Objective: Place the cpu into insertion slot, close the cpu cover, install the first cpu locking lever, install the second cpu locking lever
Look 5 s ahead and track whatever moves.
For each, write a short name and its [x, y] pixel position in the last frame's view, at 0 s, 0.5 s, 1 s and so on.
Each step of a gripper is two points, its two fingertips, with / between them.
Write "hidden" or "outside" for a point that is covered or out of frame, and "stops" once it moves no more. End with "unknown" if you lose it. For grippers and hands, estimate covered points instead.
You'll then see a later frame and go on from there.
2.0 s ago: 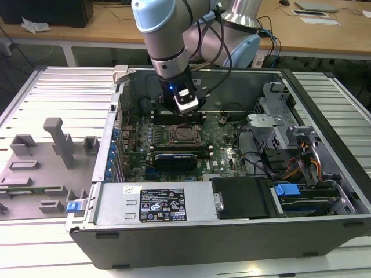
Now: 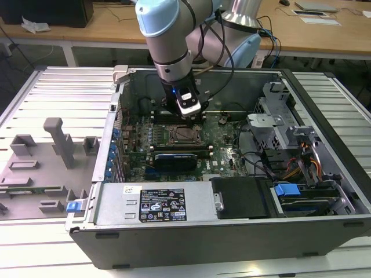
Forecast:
gripper: [191, 124]/[191, 124] [191, 124]/[191, 124] [192, 121]/[191, 121] [192, 118]/[192, 118] [192, 118]/[192, 118] [186, 119]/[186, 119] [183, 120]/[183, 120] [183, 121]/[183, 121] [183, 123]/[183, 123] [183, 127]/[183, 127] [184, 130]/[183, 130]

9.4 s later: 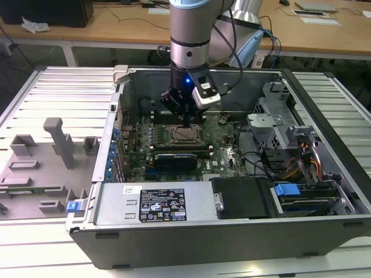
metal cpu locking lever: [175, 127] [175, 127] [175, 127] [175, 128] [175, 129] [174, 130] [174, 131] [173, 132] [173, 133] stops
gripper: [187, 126]/[186, 126] [187, 128]/[187, 128] [187, 132]/[187, 132] [188, 136]/[188, 136] [182, 136]/[182, 136] [182, 136]/[182, 136] [182, 137]/[182, 137] [181, 139]/[180, 139] [176, 140]/[176, 140] stops

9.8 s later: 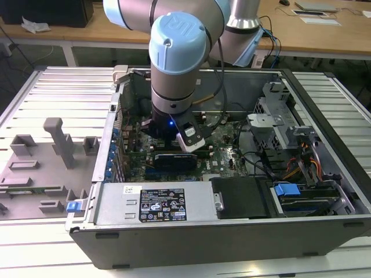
gripper: [168, 143]/[168, 143] [169, 143]/[168, 143] [167, 143]/[167, 143] [167, 143]/[167, 143] [167, 140]/[167, 140] [168, 135]/[167, 135] [175, 135]/[175, 135] [184, 135]/[183, 135] [192, 136]/[192, 136] [192, 135]/[192, 135] [190, 133]/[190, 133]

